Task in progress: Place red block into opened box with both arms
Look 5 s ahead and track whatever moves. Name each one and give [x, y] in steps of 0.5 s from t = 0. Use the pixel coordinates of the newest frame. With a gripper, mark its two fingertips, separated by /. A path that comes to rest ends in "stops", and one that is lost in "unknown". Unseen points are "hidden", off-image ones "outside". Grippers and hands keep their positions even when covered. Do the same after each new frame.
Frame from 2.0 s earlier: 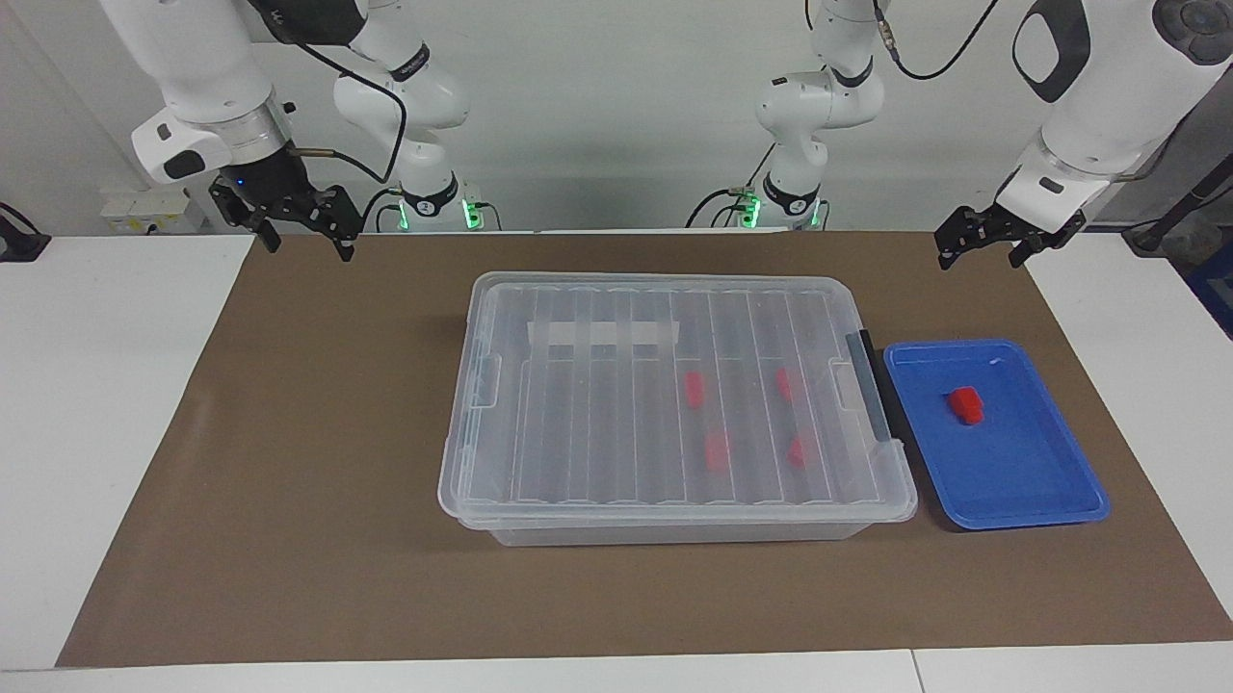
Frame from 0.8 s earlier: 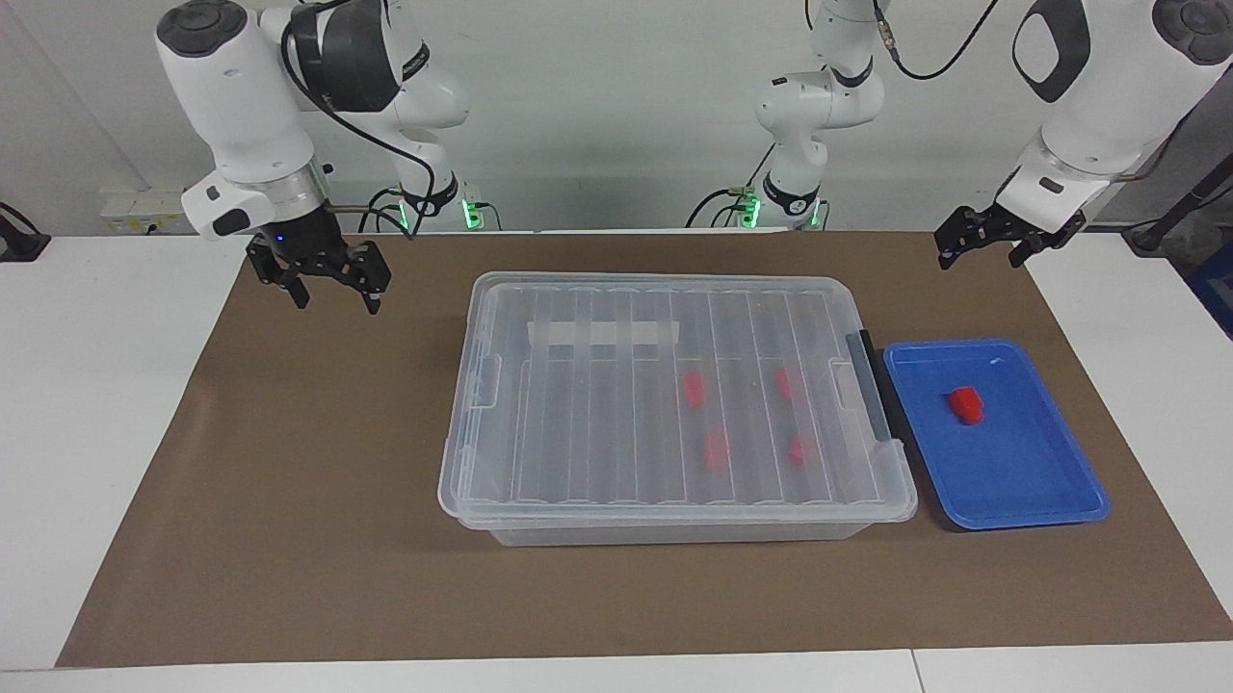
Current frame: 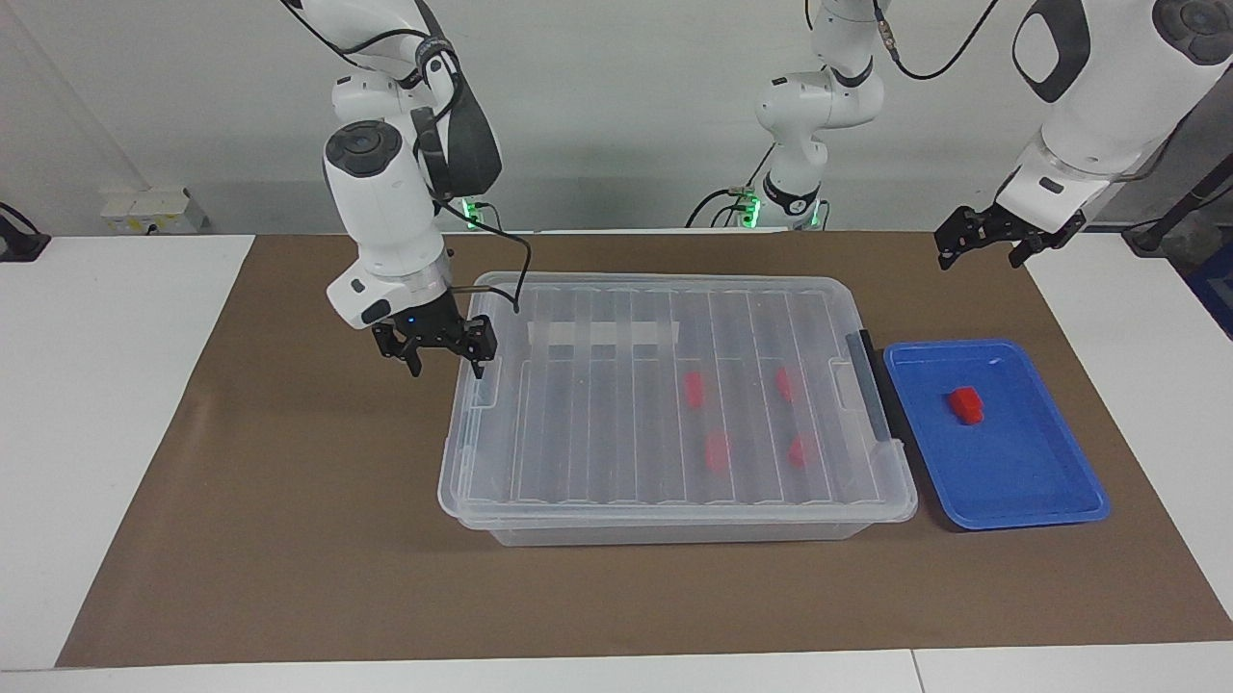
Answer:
clear plastic lid: [670, 395] [668, 395] [644, 395] [588, 395] [547, 395] [516, 395] [503, 395] stops
robot's left gripper: [948, 263]/[1014, 260] [948, 263]/[1014, 260] [948, 263]/[1014, 260] [948, 263]/[1014, 260] [948, 263]/[1014, 260] [959, 271]/[1026, 267] [1005, 345]/[1063, 334] [972, 382]/[1024, 371] [953, 403]/[1002, 394] [948, 401]/[997, 395] [944, 404]/[990, 399]
robot's right gripper: [419, 372]/[477, 374] [420, 370]/[476, 372] [386, 378]/[444, 373] [328, 388]/[389, 376] [289, 392]/[349, 373] [269, 395]/[327, 369] [258, 394]/[317, 368] [271, 353]/[334, 338] [297, 302]/[363, 304] [275, 253]/[344, 262] [276, 248]/[345, 259]

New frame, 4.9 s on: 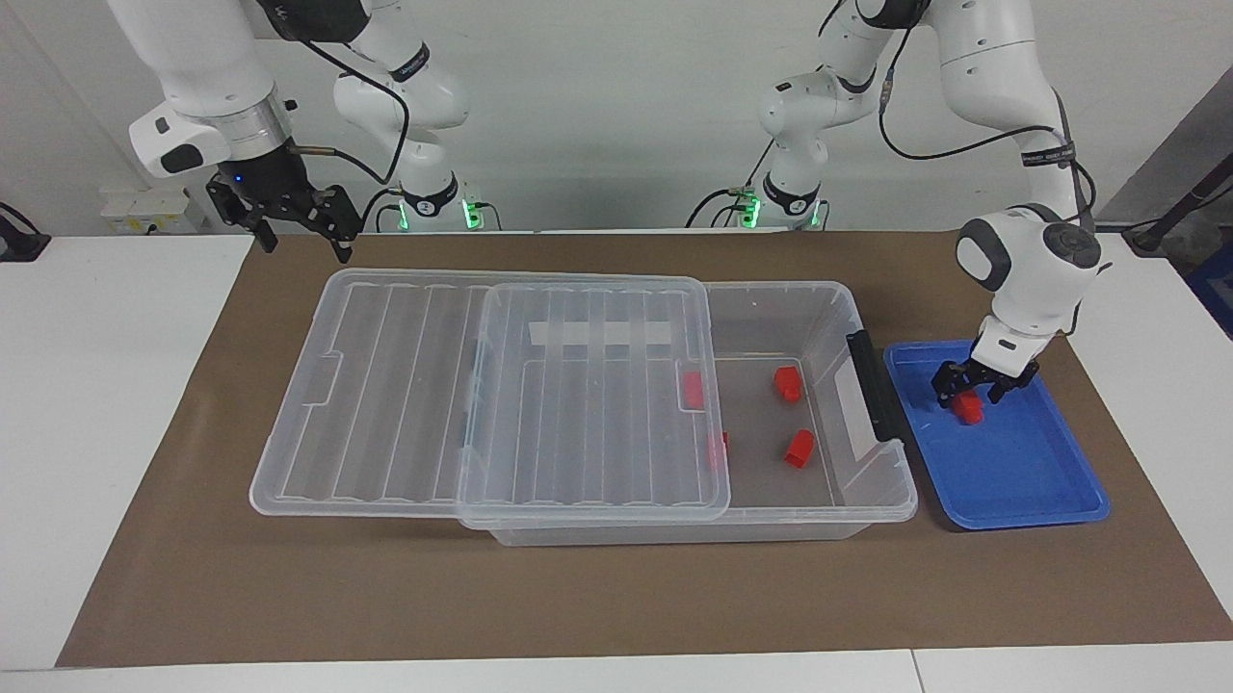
red block: [965, 404] [965, 404] [965, 406] [1000, 349] [889, 352] [826, 375] [787, 385] [759, 404] [753, 412] stops
robot's left gripper: [946, 403]/[993, 398] [941, 405]/[987, 400] [953, 407]/[971, 405] [987, 354]/[1007, 351] [875, 345]/[893, 337] [808, 381]/[824, 374] [767, 387]/[783, 381] [744, 412]/[759, 405] stops

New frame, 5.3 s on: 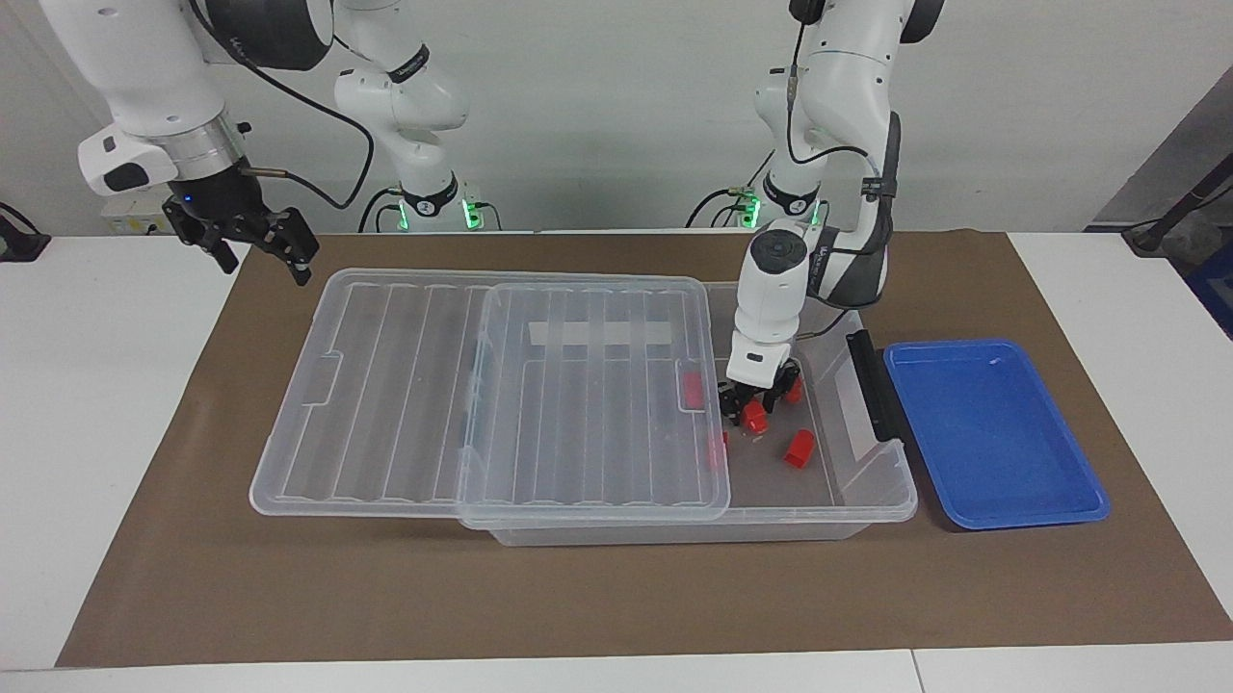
clear plastic lid: [503, 395] [503, 395] [503, 395] [503, 395] [503, 395] [519, 395] [558, 395] [618, 395] [655, 395] [666, 395] [668, 395]
robot's left gripper: [737, 422]/[764, 412] [738, 422]/[779, 404] [754, 412]/[796, 391] [805, 389]/[852, 359] [920, 332]/[976, 307] [935, 301]/[998, 286] [931, 299]/[994, 285] [934, 285]/[997, 271] [922, 286]/[984, 275] [929, 278]/[994, 268] [930, 278]/[994, 268]
robot's right gripper: [236, 268]/[303, 279] [214, 305]/[277, 314] [230, 363]/[257, 367] [251, 381]/[252, 381] [261, 383]/[262, 383] [285, 385]/[286, 385] [340, 382]/[340, 382] [405, 375]/[406, 375] [443, 368]/[444, 368] [452, 366]/[453, 366] [454, 366]/[455, 366]

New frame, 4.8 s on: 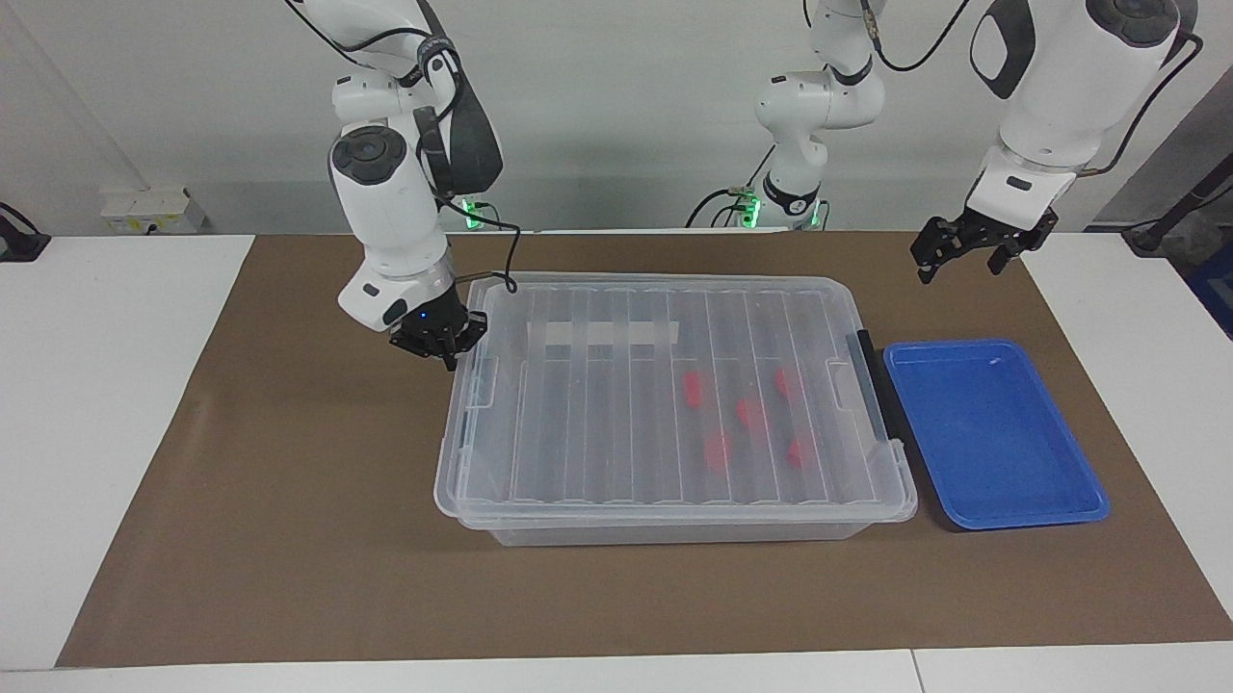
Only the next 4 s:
robot's right gripper: [453, 366]/[453, 366] [455, 365]/[456, 365] [457, 365]/[458, 365] [447, 359]/[448, 359] [353, 330]/[374, 333] [305, 284]/[370, 293] [292, 261]/[362, 266] stops

